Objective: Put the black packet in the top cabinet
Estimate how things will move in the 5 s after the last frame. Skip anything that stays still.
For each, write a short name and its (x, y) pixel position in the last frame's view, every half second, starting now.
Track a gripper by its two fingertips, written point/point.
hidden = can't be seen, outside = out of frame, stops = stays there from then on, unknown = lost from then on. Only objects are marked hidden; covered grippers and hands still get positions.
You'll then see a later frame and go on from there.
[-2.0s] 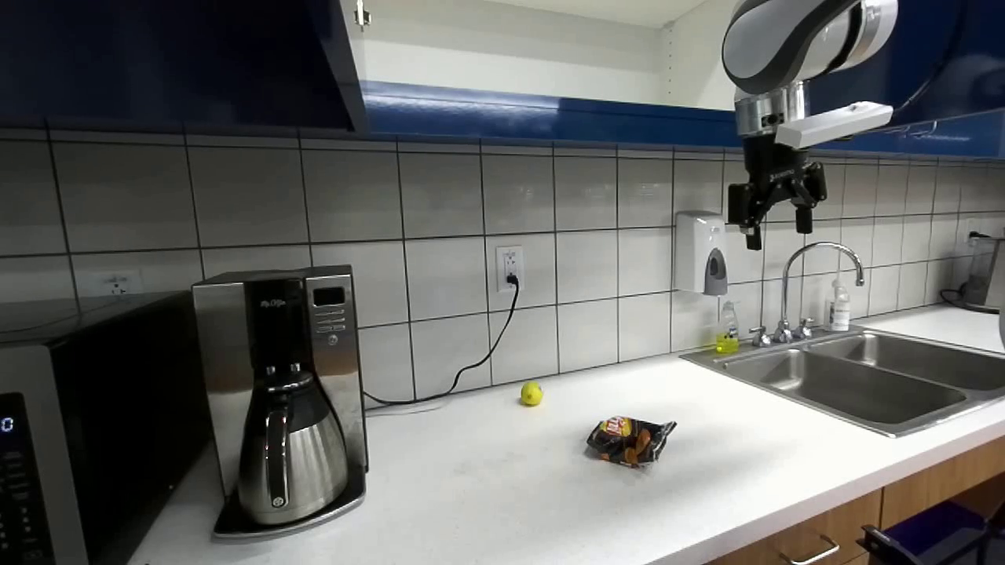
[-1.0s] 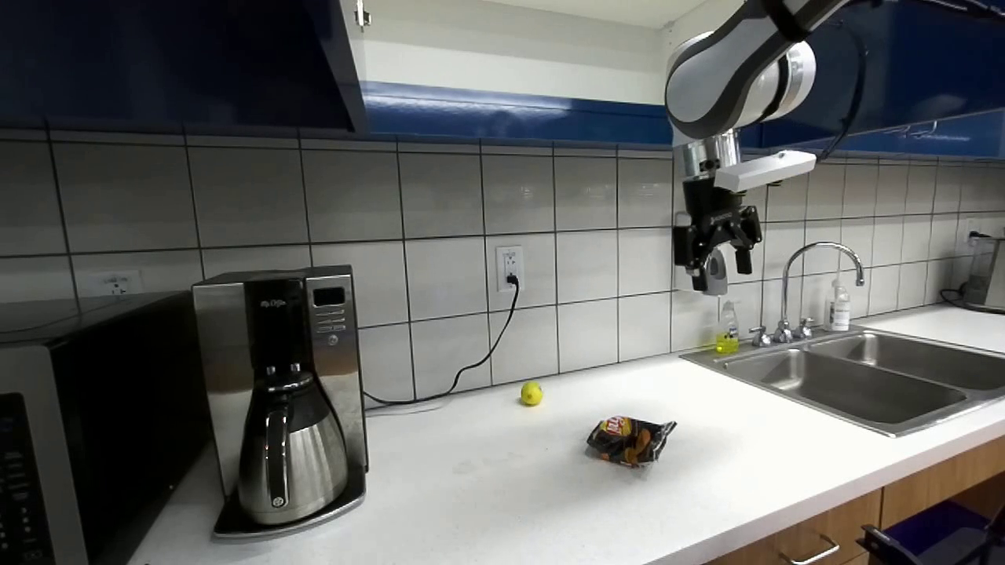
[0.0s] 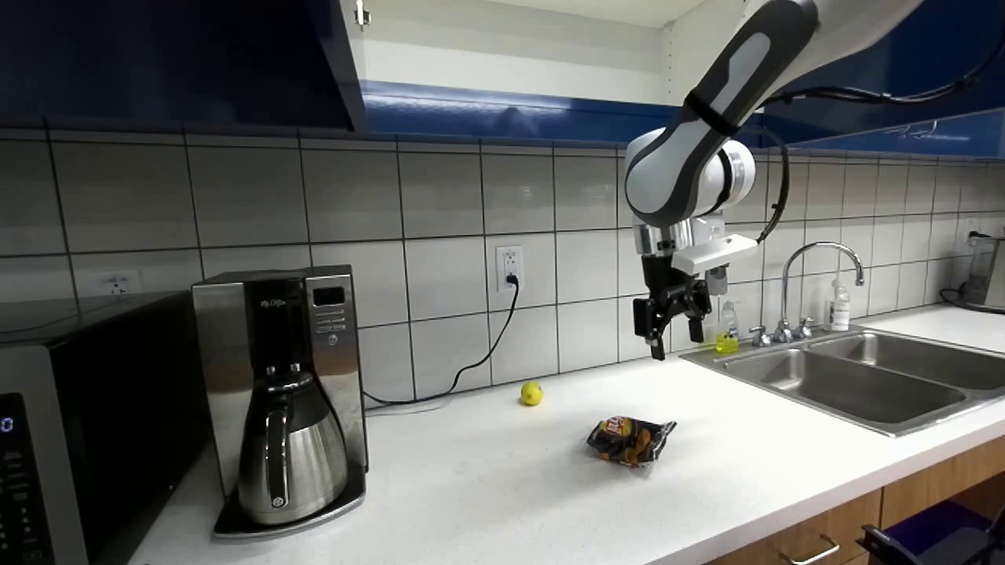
gripper: (694, 342)/(662, 359) (672, 375)/(641, 390) (662, 397)/(641, 414) (663, 410)/(642, 426) (653, 412)/(632, 428) (647, 417)/(626, 433) (642, 419)/(621, 435) (638, 419)/(618, 435) (628, 431)/(619, 437) (620, 432)/(620, 432) (617, 419)/(617, 420)

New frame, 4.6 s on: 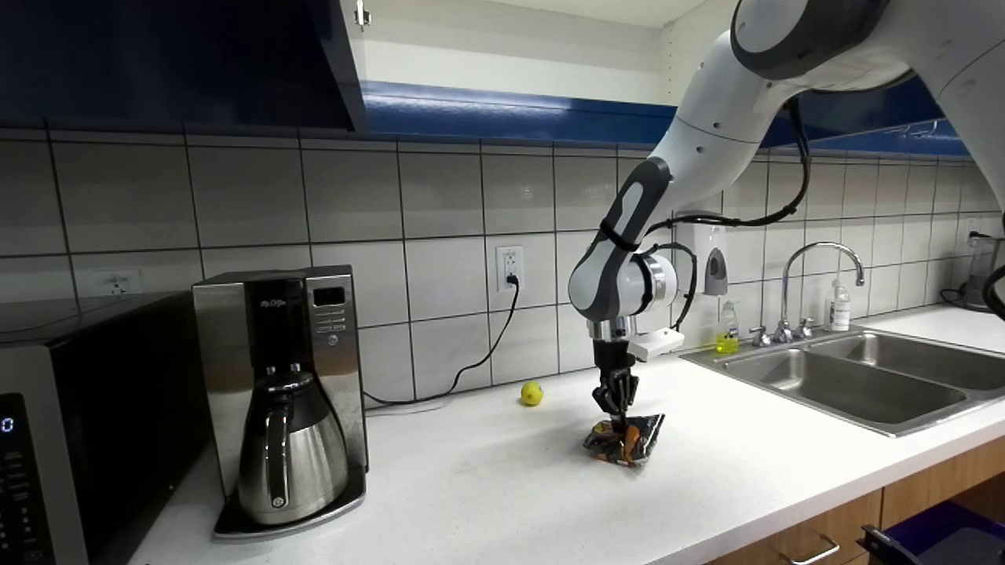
black snack packet: (623, 439) (620, 420) (629, 403) (656, 386) (676, 317) (679, 201) (683, 86) (663, 30) (632, 57) (608, 74) (590, 81)
gripper: (620, 432)/(620, 432) (616, 413)/(616, 413) (621, 389)/(621, 389) (650, 383)/(650, 383) (677, 321)/(677, 321) (685, 191)/(685, 191) (681, 67)/(680, 67) (662, 11)/(662, 11) (629, 45)/(629, 45) (606, 63)/(606, 63) (589, 70)/(589, 70)

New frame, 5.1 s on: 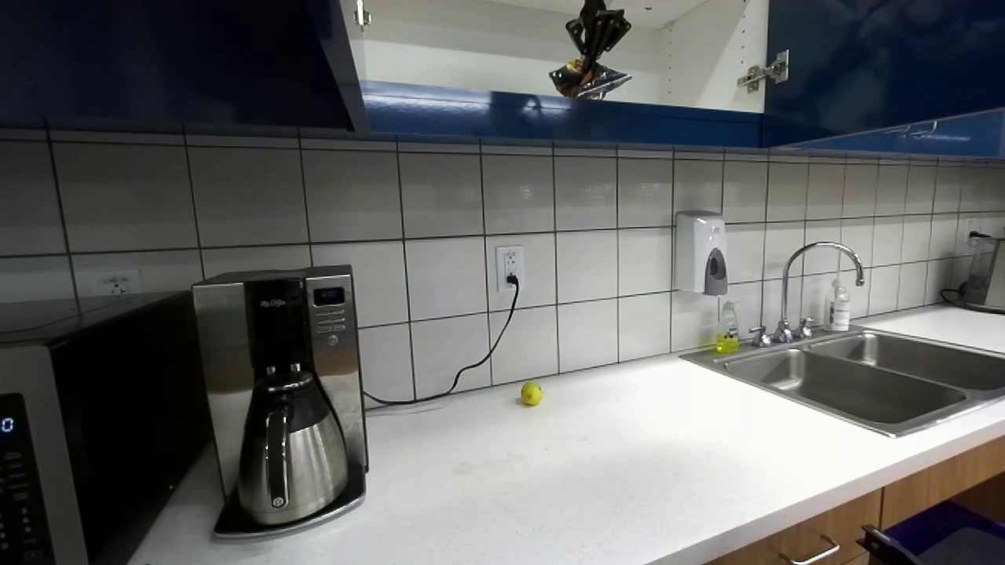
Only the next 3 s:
gripper: (587, 72)/(587, 72) (572, 92)/(572, 92) (579, 85)/(559, 88) (596, 69)/(560, 75) (613, 55)/(575, 61) (634, 42)/(598, 47) (659, 53)/(622, 53)

